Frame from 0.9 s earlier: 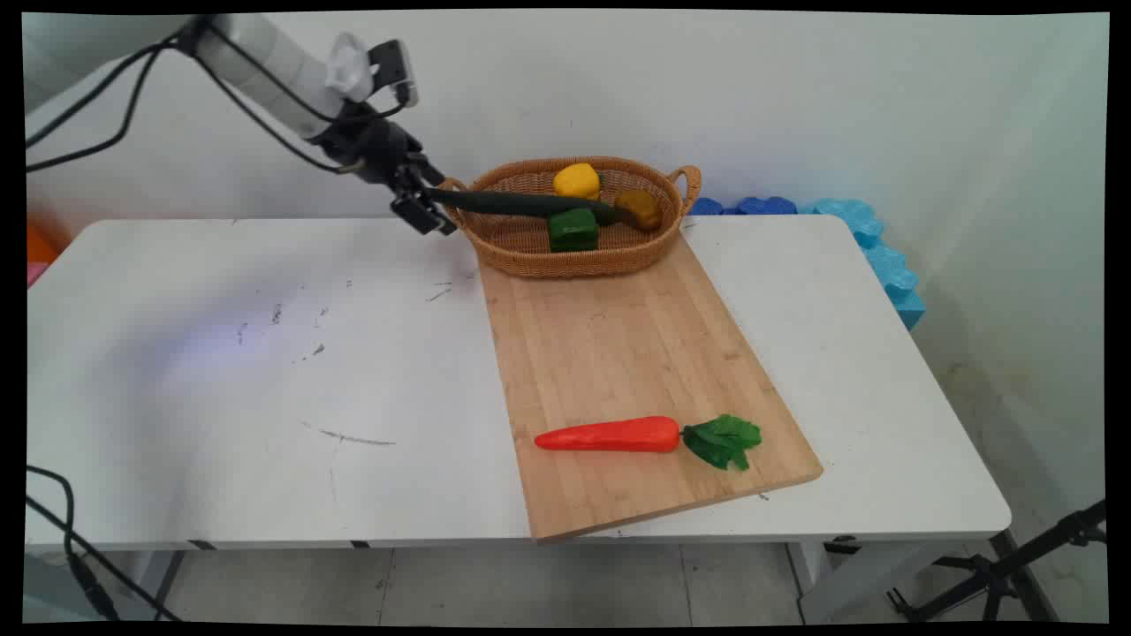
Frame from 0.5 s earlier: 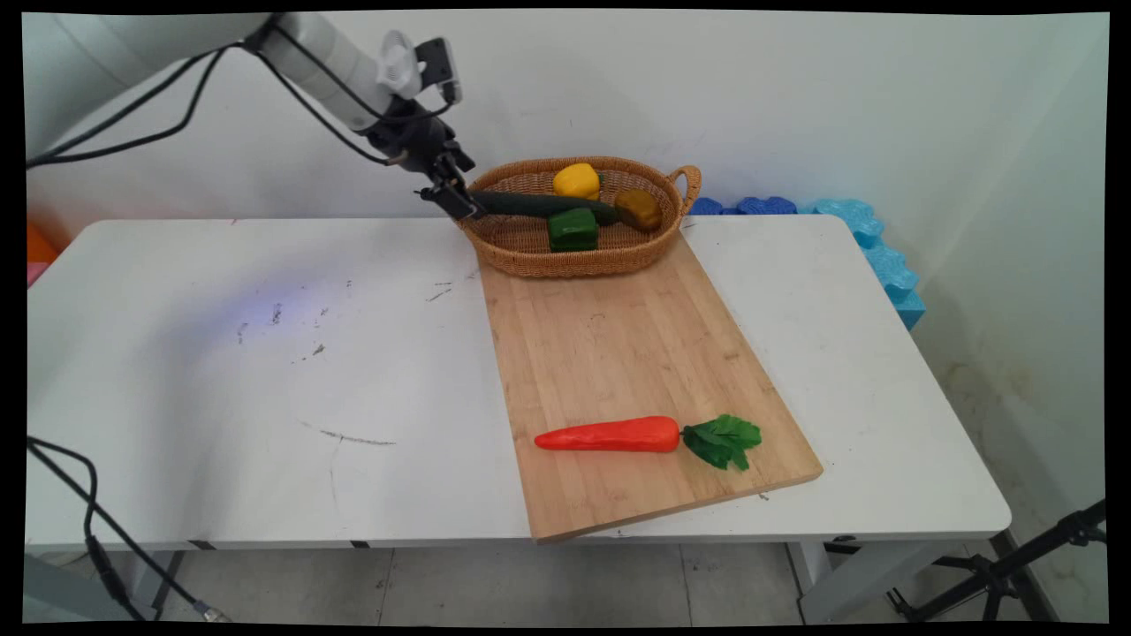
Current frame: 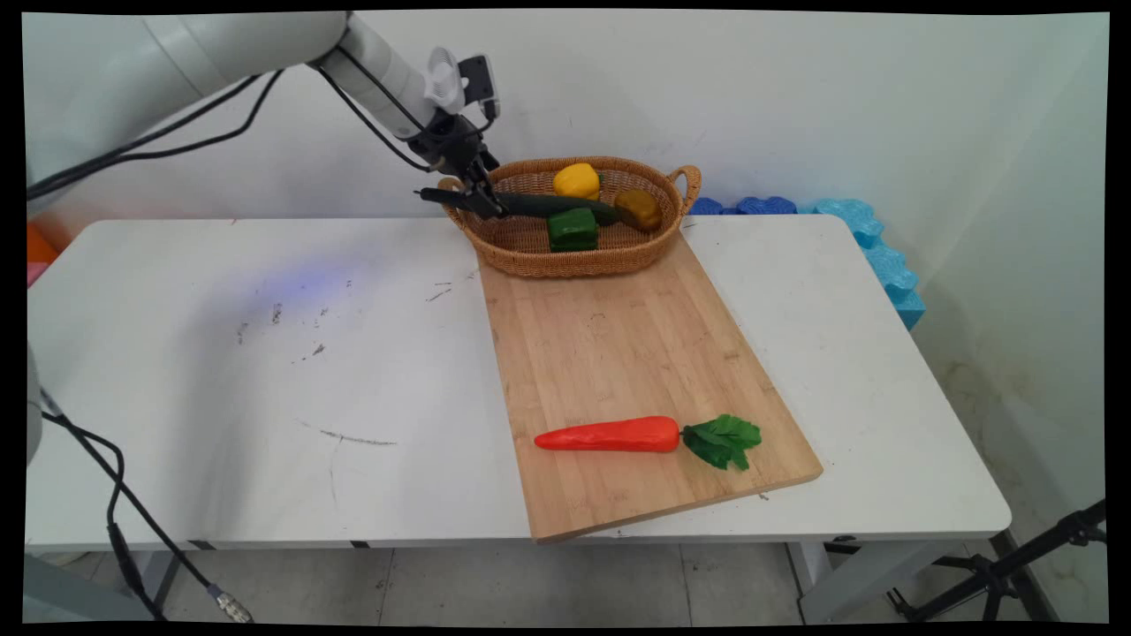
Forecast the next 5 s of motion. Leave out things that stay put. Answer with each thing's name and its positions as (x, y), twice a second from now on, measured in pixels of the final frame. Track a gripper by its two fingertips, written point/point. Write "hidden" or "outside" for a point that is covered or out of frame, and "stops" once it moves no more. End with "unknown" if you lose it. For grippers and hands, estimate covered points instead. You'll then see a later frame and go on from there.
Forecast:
long dark green cucumber: (528, 205) (528, 205) (529, 204) (530, 203) (528, 190) (523, 167) (523, 152) (531, 157) (542, 192) (553, 227) (564, 255)
black robot gripper: (486, 219)/(504, 210) (495, 226)/(514, 217) (501, 226)/(519, 217) (504, 222)/(521, 213) (505, 210)/(523, 202) (503, 189)/(521, 182) (504, 177)/(523, 168) (512, 183)/(531, 174) (519, 218)/(538, 208) (527, 252)/(547, 241) (540, 282)/(560, 270)

